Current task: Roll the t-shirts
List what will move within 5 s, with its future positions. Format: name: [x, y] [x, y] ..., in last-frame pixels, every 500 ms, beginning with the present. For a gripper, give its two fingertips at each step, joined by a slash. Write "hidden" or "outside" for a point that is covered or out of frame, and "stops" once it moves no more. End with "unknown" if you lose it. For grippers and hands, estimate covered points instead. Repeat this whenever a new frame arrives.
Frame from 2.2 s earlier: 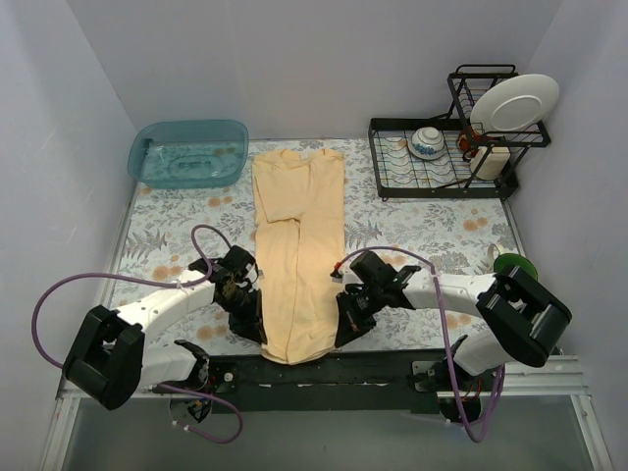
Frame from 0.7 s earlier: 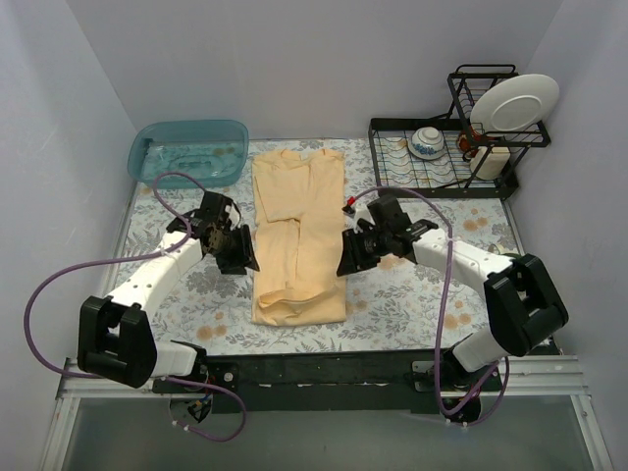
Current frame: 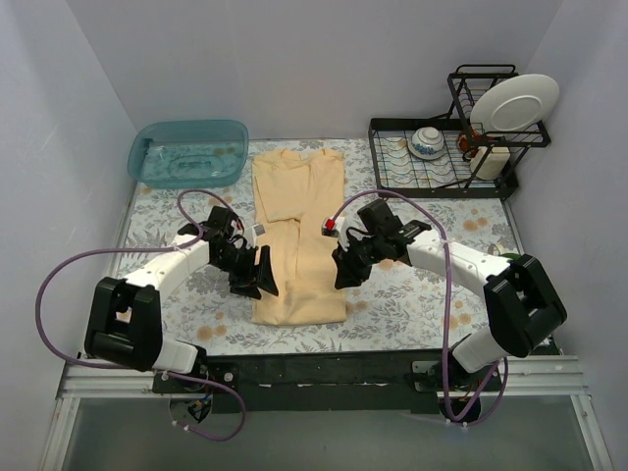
robot's left gripper: [261, 297]/[278, 293] [263, 279]/[275, 282] [261, 296]/[270, 299] [265, 289]/[269, 291] [264, 289]/[271, 292] [266, 289]/[267, 290] [256, 282]/[258, 283] [249, 250]/[264, 269] [273, 294]/[270, 322] [273, 308]/[270, 330] [275, 313]/[275, 316]
robot's right gripper: [335, 286]/[337, 280] [338, 281]/[342, 275] [337, 289]/[342, 283] [334, 286]/[338, 282] [333, 286]/[336, 284] [335, 281]/[335, 281] [336, 274]/[336, 274] [343, 258]/[347, 252] [351, 262]/[356, 255] [356, 267]/[360, 258] [340, 305]/[338, 290]

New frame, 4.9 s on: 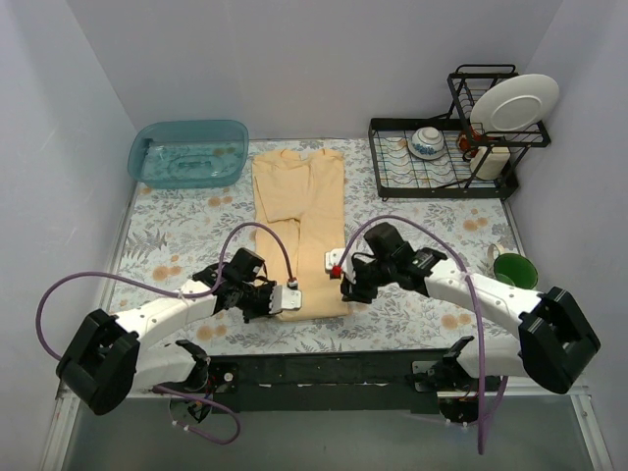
pale yellow t-shirt: [299, 235] [299, 234] [299, 233] [300, 231] [300, 229] [300, 228] [301, 227] [303, 225] [303, 221] stops
robot's left gripper: [273, 313]/[273, 316] [278, 309]/[279, 311] [278, 303]/[278, 305] [274, 289]/[277, 310] [280, 296]/[282, 322] [277, 305]/[278, 314] [281, 294]/[281, 297] [279, 286]/[279, 288] [277, 274]/[278, 278] [269, 268]/[271, 273] [273, 251]/[278, 276]
robot's right gripper: [342, 298]/[342, 285] [334, 320]/[330, 299] [329, 317]/[328, 295] [337, 290]/[337, 290] [329, 292]/[329, 292] [328, 292]/[328, 292] [340, 291]/[340, 291] [339, 279]/[339, 279] [341, 272]/[341, 272] [338, 265]/[338, 265] [338, 268]/[338, 268]

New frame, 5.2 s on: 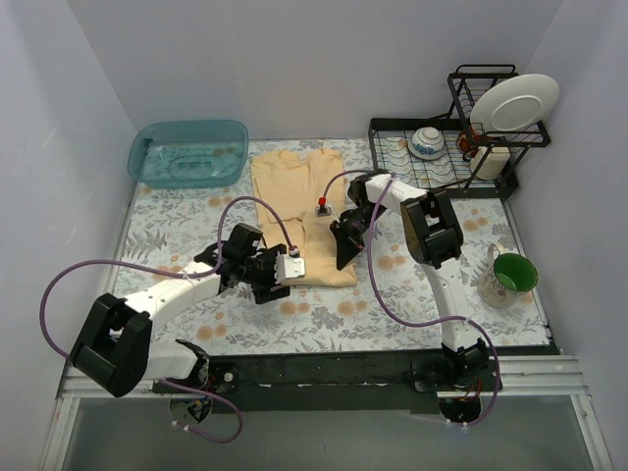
pale yellow t-shirt: [302, 220] [302, 220] [302, 219] [302, 219] [301, 217] [299, 215] [301, 218] [307, 227] [309, 234] stops
robot's left gripper: [281, 270]/[284, 296] [281, 282]/[282, 286] [288, 281]/[288, 285] [283, 279]/[283, 282] [280, 273]/[281, 280] [274, 263]/[279, 287] [278, 273]/[280, 281] [284, 279]/[285, 282] [286, 292]/[286, 294] [284, 285]/[285, 286] [269, 268]/[273, 279]
robot's right gripper: [338, 268]/[338, 268] [337, 269]/[337, 267] [348, 264]/[347, 244] [334, 286]/[331, 265] [329, 270]/[328, 268] [325, 261]/[325, 261] [326, 267]/[326, 267] [339, 281]/[339, 281] [342, 291]/[342, 291] [340, 285]/[340, 285] [340, 284]/[340, 284]

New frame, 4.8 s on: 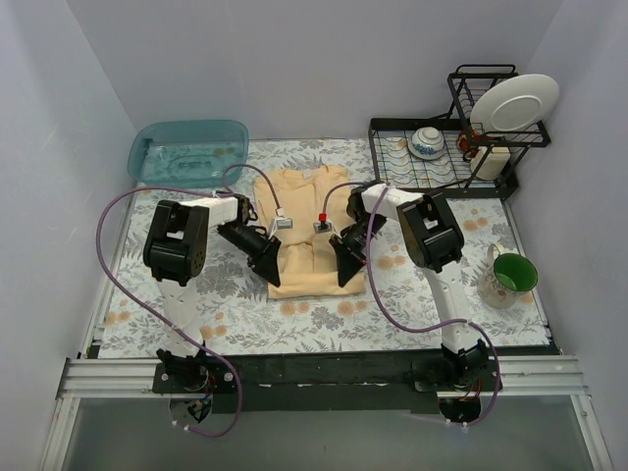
pale yellow t-shirt: [309, 234] [309, 234] [309, 234] [309, 233] [309, 232] [309, 232] [308, 234] [308, 235] [308, 235] [310, 242] [316, 253]
robot's left gripper: [277, 282]/[279, 285] [274, 261]/[278, 281] [293, 274]/[294, 297] [296, 276]/[297, 298] [290, 289]/[291, 305] [295, 289]/[295, 292] [297, 295]/[297, 297] [295, 293]/[295, 295] [293, 293]/[293, 294] [290, 293]/[290, 294] [294, 300]/[294, 300]
robot's right gripper: [340, 284]/[340, 284] [340, 284]/[340, 284] [340, 284]/[340, 284] [340, 284]/[340, 284] [340, 284]/[340, 284] [356, 260]/[356, 249] [353, 299]/[348, 280] [349, 297]/[343, 277] [344, 288]/[342, 280] [345, 287]/[345, 287] [350, 301]/[350, 301]

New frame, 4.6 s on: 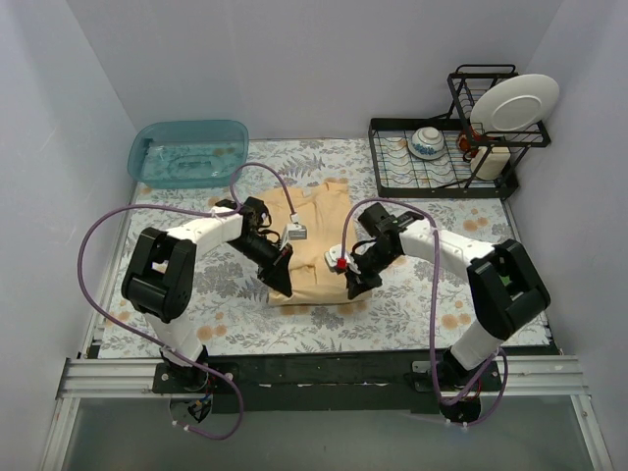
robot's left gripper: [291, 293]/[292, 295] [294, 300]/[295, 300] [282, 280]/[285, 282] [296, 258]/[298, 279] [297, 290]/[298, 314] [292, 294]/[292, 314] [295, 296]/[295, 300] [296, 304]/[296, 308] [292, 301]/[292, 304] [285, 274]/[289, 294] [283, 296]/[285, 315]
robot's right gripper: [348, 294]/[348, 294] [350, 297]/[350, 297] [344, 290]/[344, 290] [342, 288]/[342, 288] [343, 288]/[343, 288] [342, 288]/[342, 288] [357, 269]/[356, 248] [348, 303]/[342, 277] [343, 302]/[337, 282] [334, 288]/[334, 288] [334, 287]/[334, 287]

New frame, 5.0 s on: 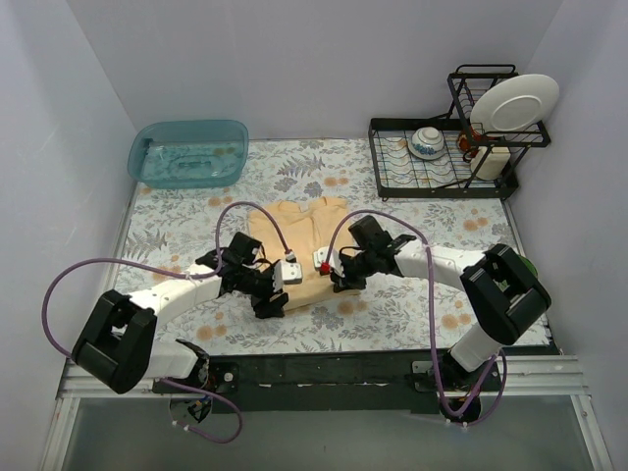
pale yellow t-shirt: [303, 253] [313, 260] [313, 276] [312, 275] [308, 274] [307, 274] [305, 272] [305, 272] [305, 282] [303, 284] [301, 286]
robot's left gripper: [283, 296]/[285, 315] [288, 304]/[288, 308] [287, 315]/[287, 317] [278, 309]/[279, 313] [287, 277]/[288, 298] [288, 306]/[289, 327] [292, 308]/[293, 330] [296, 314]/[296, 317] [292, 327]/[292, 331] [289, 325]/[289, 327] [287, 322]/[287, 324]
robot's right gripper: [334, 287]/[334, 287] [340, 297]/[340, 297] [343, 300]/[343, 300] [339, 300]/[339, 300] [336, 294]/[336, 294] [336, 295]/[336, 295] [335, 294]/[335, 293] [363, 256]/[364, 241] [353, 302]/[345, 269] [349, 319]/[335, 288] [342, 329]/[329, 299]

